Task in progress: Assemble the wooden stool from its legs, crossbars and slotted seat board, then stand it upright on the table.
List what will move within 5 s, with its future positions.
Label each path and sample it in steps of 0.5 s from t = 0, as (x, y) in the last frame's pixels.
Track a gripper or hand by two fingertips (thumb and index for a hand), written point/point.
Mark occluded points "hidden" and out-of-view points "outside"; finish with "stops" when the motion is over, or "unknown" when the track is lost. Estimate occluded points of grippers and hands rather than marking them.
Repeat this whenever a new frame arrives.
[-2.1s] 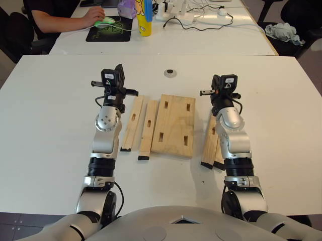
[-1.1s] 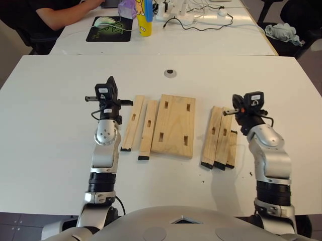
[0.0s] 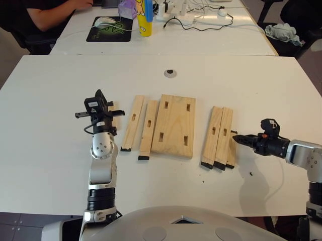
short wooden crossbar with black ends: (232, 149) (232, 148) (236, 148) (218, 133) (200, 118) (186, 107) (183, 108) (181, 109) (154, 108) (139, 111) (137, 111)
left gripper: (98, 89)/(100, 89) (99, 90)/(101, 90) (101, 84)/(103, 84) (127, 85)/(130, 86) (154, 85)/(157, 87) (174, 86)/(178, 89) (173, 87)/(178, 90) (173, 88)/(178, 92) (142, 90)/(147, 93) (124, 95)/(130, 97) (123, 97)/(128, 98)
right gripper: (232, 137)/(235, 136) (224, 143)/(233, 137) (224, 140)/(232, 136) (208, 126)/(216, 121) (191, 112)/(200, 107) (177, 101)/(186, 95) (174, 102)/(183, 96) (171, 104)/(179, 97) (184, 103)/(194, 97) (194, 101)/(204, 97) (192, 102)/(202, 97)

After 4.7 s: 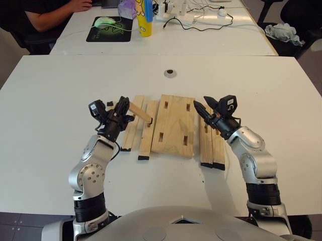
slotted wooden leg: (148, 130) (147, 129) (147, 128) (149, 128) (149, 128) (149, 128) (147, 128) (145, 127) (142, 127) (141, 126) (140, 125)
short wooden crossbar with black ends: (137, 111) (137, 112) (138, 112) (146, 111) (144, 111) (142, 111) (140, 111) stops
left gripper: (122, 96)/(128, 98) (123, 97)/(129, 98) (128, 96)/(133, 98) (144, 93)/(148, 96) (138, 94)/(143, 96) (131, 95)/(136, 97) (130, 95)/(135, 97) (134, 95)/(138, 97) (137, 95)/(141, 98) (137, 88)/(144, 91) (134, 68)/(146, 71)
right gripper: (193, 100)/(203, 96) (191, 102)/(200, 98) (189, 104)/(199, 99) (189, 104)/(200, 98) (188, 106)/(200, 102) (189, 107)/(201, 103) (188, 107)/(200, 103) (187, 106)/(198, 101) (185, 105)/(196, 100) (183, 104)/(194, 99) (180, 104)/(191, 99)
person's right hand: (88, 0)/(92, 1) (90, 0)/(94, 1) (94, 0)/(98, 1) (103, 0)/(108, 1) (102, 0)/(107, 1) (100, 0)/(105, 1) (99, 1)/(104, 3) (99, 2)/(103, 5) (100, 3)/(103, 7) (98, 3)/(102, 6) (95, 0)/(99, 2)

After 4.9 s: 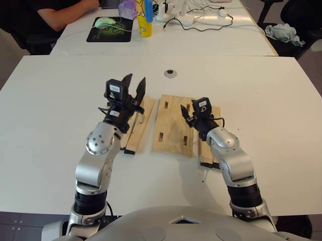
left gripper: (132, 74)/(145, 77) (144, 46)/(152, 48) (153, 34)/(157, 35) (150, 60)/(153, 61) (145, 20)/(149, 20) (149, 78)/(152, 79) (150, 76)/(152, 77) (133, 64)/(138, 65) (118, 79)/(129, 83) (131, 122)/(145, 128) (135, 122)/(150, 127)
right gripper: (181, 104)/(192, 100) (178, 102)/(189, 97) (176, 99)/(188, 94) (176, 98)/(187, 93) (175, 99)/(186, 94) (175, 99)/(186, 93) (174, 99)/(185, 93) (176, 99)/(187, 94) (182, 101)/(194, 97) stops

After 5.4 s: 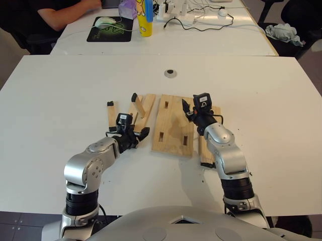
slotted wooden leg: (141, 121) (143, 121) (143, 119) (142, 117) (150, 93) (170, 75) (184, 82) (186, 90) (184, 96) (190, 102) (207, 108)
short wooden crossbar with black ends: (138, 105) (143, 106) (141, 104) (138, 101) (143, 68) (148, 48) (156, 56) (160, 64) (162, 71) (169, 79) (181, 92)
left gripper: (134, 124)/(149, 128) (135, 127)/(149, 133) (135, 127)/(147, 131) (134, 125)/(144, 128) (138, 101)/(149, 104) (143, 89)/(155, 95) (149, 99)/(159, 105) (149, 100)/(157, 106) (146, 90)/(151, 94) (146, 92)/(150, 95) (152, 111)/(157, 116)
right gripper: (182, 98)/(194, 95) (182, 99)/(194, 95) (184, 97)/(195, 94) (185, 95)/(197, 92) (190, 81)/(197, 83) (196, 67)/(195, 74) (199, 67)/(193, 73) (198, 73)/(193, 75) (196, 83)/(194, 82) (201, 92)/(200, 89) (216, 101)/(215, 95)

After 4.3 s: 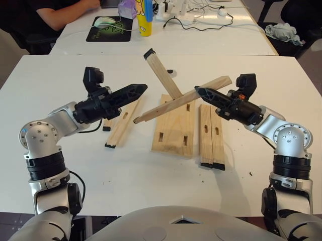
slotted wooden seat board: (174, 126) (174, 126) (174, 126) (175, 125) (176, 124) (176, 122) (175, 120) stops
slotted wooden leg: (183, 99) (201, 106) (218, 112) (224, 114) (222, 112) (219, 110) (215, 111) (211, 111) (207, 111) (204, 112) (201, 112)
short wooden crossbar with black ends: (164, 74) (176, 87) (189, 99) (192, 106) (189, 110) (186, 111) (182, 113) (179, 111) (176, 110) (173, 112) (172, 113)
left gripper: (144, 84)/(147, 87) (150, 103)/(155, 108) (156, 122)/(162, 129) (159, 130)/(166, 138) (161, 131)/(168, 139) (163, 133)/(170, 142) (165, 133)/(173, 142) (161, 128)/(170, 137) (158, 127)/(165, 133) (158, 130)/(162, 133) (157, 131)/(160, 133)
right gripper: (195, 89)/(195, 86) (210, 97)/(209, 92) (225, 106)/(223, 98) (228, 110)/(226, 100) (224, 111)/(222, 99) (219, 111)/(218, 98) (214, 114)/(213, 100) (209, 113)/(210, 100) (204, 113)/(205, 99) (197, 113)/(200, 100) (193, 115)/(197, 102)
person's right hand: (96, 0)/(100, 2) (96, 0)/(100, 2) (96, 0)/(100, 2) (96, 0)/(100, 2) (96, 0)/(101, 2) (96, 0)/(100, 2) (95, 0)/(99, 2) (95, 0)/(99, 2) (96, 1)/(100, 4) (97, 3)/(101, 7) (98, 4)/(102, 9)

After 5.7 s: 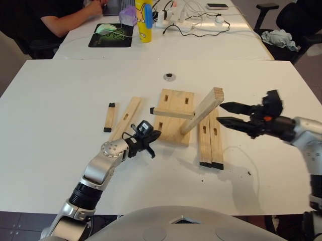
right gripper: (216, 118)/(219, 105) (238, 17)/(237, 21) (242, 10)/(242, 12) (245, 3)/(247, 4) (187, 64)/(187, 67) (231, 72)/(233, 71) (206, 132)/(211, 129) (200, 144)/(206, 140) (204, 150)/(210, 145) (206, 148)/(211, 143) (202, 144)/(208, 139)
person's right hand: (98, 2)/(102, 7) (99, 2)/(103, 7) (98, 1)/(102, 7) (97, 1)/(101, 7) (95, 0)/(99, 6) (98, 1)/(102, 6) (91, 0)/(95, 4) (92, 0)/(96, 4) (93, 0)/(97, 4) (91, 0)/(94, 4) (87, 0)/(91, 5)

